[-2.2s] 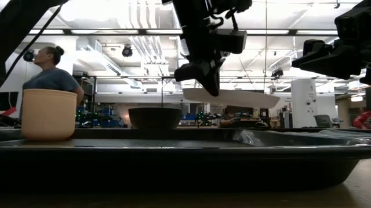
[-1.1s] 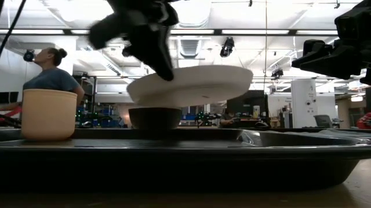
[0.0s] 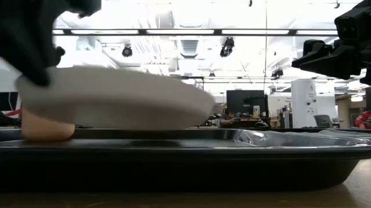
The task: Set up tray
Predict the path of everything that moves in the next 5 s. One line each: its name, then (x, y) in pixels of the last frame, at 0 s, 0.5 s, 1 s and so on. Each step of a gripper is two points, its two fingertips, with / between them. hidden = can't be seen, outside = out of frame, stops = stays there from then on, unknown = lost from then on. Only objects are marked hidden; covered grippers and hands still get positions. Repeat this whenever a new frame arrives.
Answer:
white plate: (115, 98) (74, 127) (52, 128) (34, 137) (27, 137) (34, 137) (61, 137) (61, 137) (56, 137) (46, 137) (42, 137)
robot's left gripper: (53, 90)/(53, 90) outside outside outside outside outside outside (5, 124)/outside outside outside outside

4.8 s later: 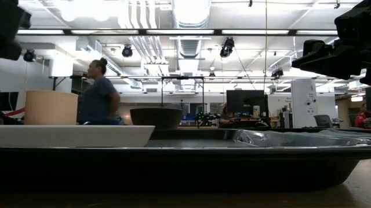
dark green bowl: (155, 119) (155, 119) (155, 119) (155, 119) (155, 119) (155, 119) (155, 119) (152, 114) (155, 107) (157, 96) (134, 95)
robot's left gripper: outside (39, 114)/(19, 121) (117, 97)/(111, 103) (137, 94)/(133, 99) (152, 102)/(149, 106) (147, 111)/(144, 116) (149, 117)/(146, 121) (147, 119)/(147, 119) (150, 111)/(150, 111) (147, 95)/(147, 95) (119, 92)/(119, 92)

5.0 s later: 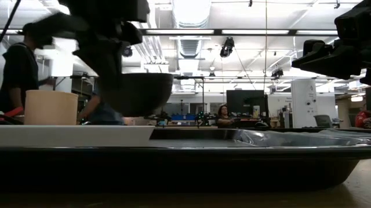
dark green bowl: (134, 95) (94, 92) (44, 92) (28, 94) (25, 97) (24, 100) stops
robot's left gripper: (119, 92)/(119, 92) (67, 85)/(67, 85) outside outside outside outside outside outside (134, 9)/(131, 7) (101, 2)/outside outside

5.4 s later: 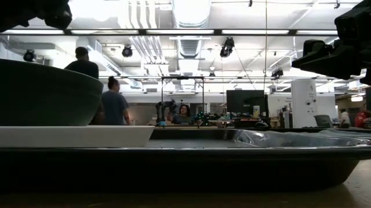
robot's left gripper: outside (70, 6)/(65, 2) (77, 27)/(72, 25) (78, 46)/(73, 45) (79, 59)/(74, 58) stops
robot's right gripper: (299, 68)/(292, 66) (299, 68)/(292, 66) (299, 68)/(292, 66) (299, 68)/(292, 66) (299, 68)/(292, 66) (299, 68)/(292, 66) (299, 68)/(292, 66) (299, 69)/(292, 65) (300, 33)/(292, 37) (301, 9)/(293, 16) (285, 27)/(280, 33)

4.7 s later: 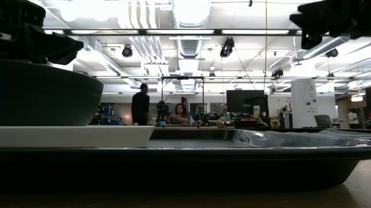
robot's right gripper: (294, 12)/(287, 19) (280, 34)/(275, 39) (280, 36)/(277, 40) (299, 67)/(294, 67) (301, 91)/(295, 87) (299, 111)/(292, 99) (290, 122)/(282, 110) (279, 128)/(271, 117) (280, 141)/(272, 128) (263, 149)/(258, 140) (272, 141)/(264, 131)

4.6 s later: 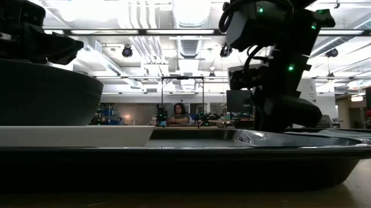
gray cloth napkin: (322, 136) (322, 136) (322, 136) (322, 136) (291, 129) (253, 119) (236, 118) (226, 110) (222, 103) (220, 96) (205, 94)
robot's left gripper: (79, 59)/(74, 58) (79, 60)/(74, 59) (80, 61)/(74, 61) (80, 63)/(75, 62) (80, 63)/(75, 62) (80, 63)/(75, 62) (80, 63)/(75, 63) (81, 68)/(75, 68) stops
robot's right gripper: (261, 146)/(257, 137) (277, 145)/(268, 133) (282, 146)/(273, 133) (272, 143)/(270, 140) (261, 124)/(261, 124) (233, 98)/(233, 98) (225, 107)/(225, 107) (227, 97)/(227, 97) (239, 84)/(239, 84) (203, 68)/(203, 68) (197, 40)/(197, 40)

